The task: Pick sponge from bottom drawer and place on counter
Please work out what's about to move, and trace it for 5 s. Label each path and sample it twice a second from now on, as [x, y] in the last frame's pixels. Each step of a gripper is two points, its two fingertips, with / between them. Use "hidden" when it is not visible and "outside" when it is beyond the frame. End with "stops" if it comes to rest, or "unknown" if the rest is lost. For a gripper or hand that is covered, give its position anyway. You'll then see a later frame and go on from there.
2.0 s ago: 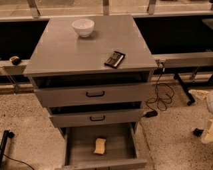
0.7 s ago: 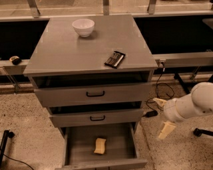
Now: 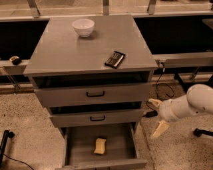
robot gripper: [149, 100]/[152, 137] [133, 111]/[134, 149] [127, 113]/[128, 151] [123, 113]/[125, 151] [117, 118]/[117, 153] [112, 122]/[110, 156] [109, 128]/[104, 158] [107, 132]/[102, 161] [106, 134]/[101, 161] [104, 135]/[99, 158] [101, 137]/[97, 156]

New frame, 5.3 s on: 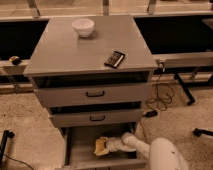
yellow sponge: [100, 146] [100, 147] [101, 147] [104, 144] [104, 146] [105, 142] [108, 136] [113, 128] [117, 115] [117, 111] [115, 103]
robot gripper: [100, 137]/[96, 155] [99, 138]/[96, 154] [101, 139]/[98, 153] [104, 137]/[100, 150] [105, 138]/[105, 143] [107, 133]/[106, 139] [110, 127]/[109, 132] [113, 118]/[112, 124] [117, 105]/[117, 111] [116, 102]/[116, 107] [114, 94]/[113, 99]

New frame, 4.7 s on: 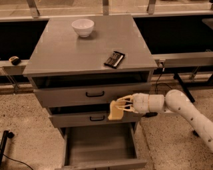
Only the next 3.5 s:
yellow sponge: [116, 110] [113, 96] [107, 76] [100, 64] [93, 51] [87, 43] [85, 41] [85, 41]
robot gripper: [116, 101]/[115, 106] [112, 87]/[112, 92] [105, 65]/[106, 72] [97, 52]/[98, 59] [89, 39]/[90, 46] [83, 29]/[84, 36] [82, 28]/[82, 34] [82, 28]/[81, 34]

